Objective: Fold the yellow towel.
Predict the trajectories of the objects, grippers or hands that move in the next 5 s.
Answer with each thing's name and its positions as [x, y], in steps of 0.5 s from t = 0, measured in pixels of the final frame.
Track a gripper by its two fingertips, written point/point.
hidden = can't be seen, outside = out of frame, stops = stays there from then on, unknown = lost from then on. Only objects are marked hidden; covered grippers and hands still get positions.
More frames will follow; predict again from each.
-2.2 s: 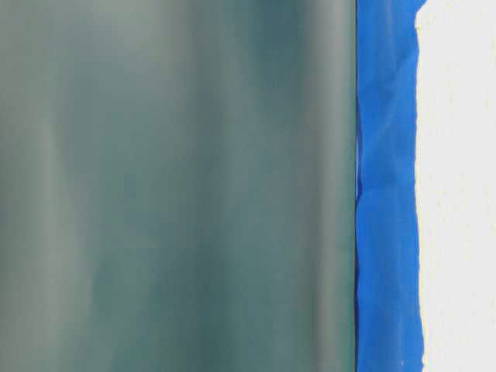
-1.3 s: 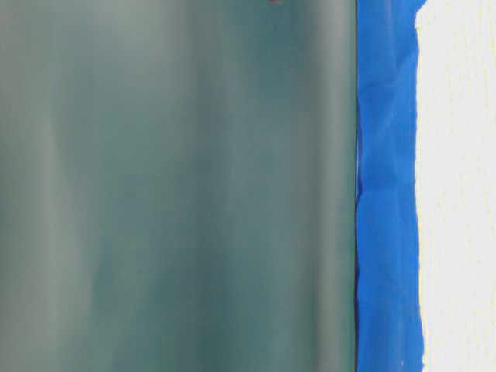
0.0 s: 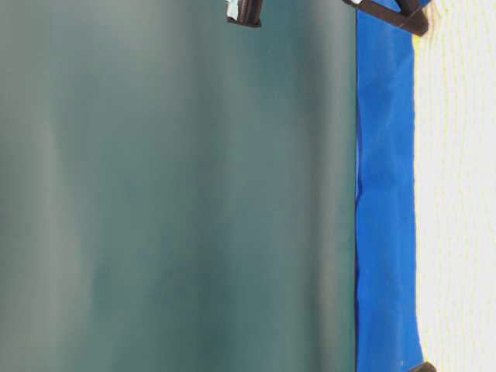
yellow checked towel: [456, 186] [450, 187] [445, 188] [444, 187] [452, 186] [465, 184] [476, 182] [487, 179] [491, 178] [491, 178] [482, 175]
right gripper: [425, 33]/[423, 31] [410, 30]/[408, 29] [395, 28]/[394, 27] [387, 27]/[385, 26] outside outside outside outside outside outside outside
left gripper: [432, 366]/[429, 364] [415, 365]/[411, 363] [398, 364]/[394, 362] [388, 363]/[384, 361] outside outside outside outside outside outside outside

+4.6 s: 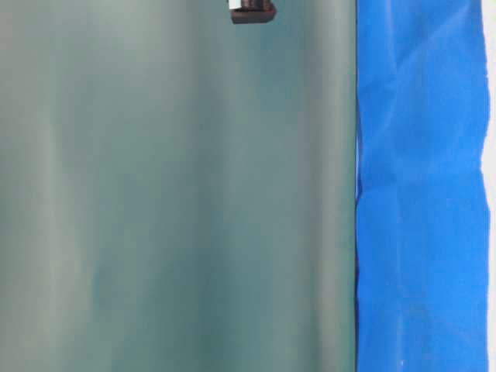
yellow checked towel: [491, 178] [479, 174] [463, 172] [430, 181] [417, 189] [405, 182] [399, 107] [385, 55] [391, 48] [415, 100] [430, 137]
right gripper: outside outside outside outside [332, 35]/[331, 33] [302, 84]/[301, 83] [287, 112]/[286, 111] [281, 119]/[279, 118] [287, 122]/[285, 121] [308, 150]/[307, 148] [327, 172]/[325, 170]
left gripper: outside outside outside outside [346, 360]/[341, 358] [338, 250]/[332, 245] [334, 81]/[326, 77] [319, 0]/[311, 0] [337, 0]/[329, 0] [415, 61]/[404, 57] [473, 116]/[464, 110]

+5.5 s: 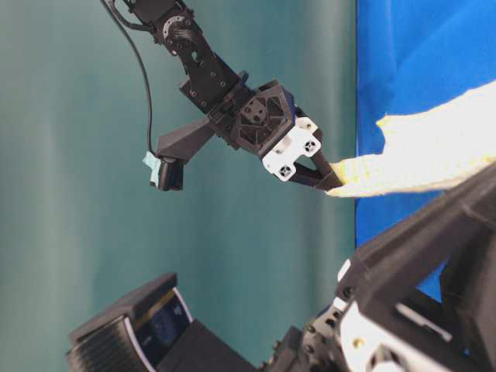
yellow checked towel: [430, 147] [436, 162] [442, 176] [445, 182] [445, 182] [445, 182] [444, 182] [443, 182] [441, 181] [439, 180] [447, 179]
right gripper: [340, 186]/[339, 184] [329, 155]/[326, 153] [318, 124]/[313, 122] [336, 120]/[331, 118] [373, 134]/[367, 130] [395, 142]/[389, 139] [393, 143]/[389, 141] [391, 144]/[389, 143] [390, 135]/[388, 133] [388, 126]/[386, 124] [408, 112]/[406, 109]
left gripper: [494, 159]/[494, 153] [424, 198]/[420, 193] [352, 237]/[345, 232] [339, 242]/[332, 238] [366, 226]/[360, 222] [384, 217]/[379, 214] [390, 221]/[386, 219] [396, 226]/[393, 223] [400, 233]/[397, 230] [405, 240]/[401, 237] [437, 256]/[432, 252]

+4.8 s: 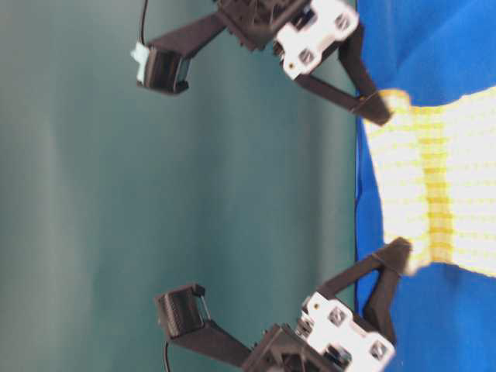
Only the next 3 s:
yellow checked towel: [438, 180] [462, 177] [476, 178] [478, 182] stops
right gripper: [387, 120]/[385, 118] [440, 100]/[438, 96] [494, 87]/[494, 82] [494, 82]/[494, 77] [494, 75]/[494, 70] outside outside
left gripper: [408, 245]/[403, 241] [482, 273]/[475, 267] [494, 285]/[494, 281] [494, 296]/[494, 292] [494, 295]/[494, 292] outside outside

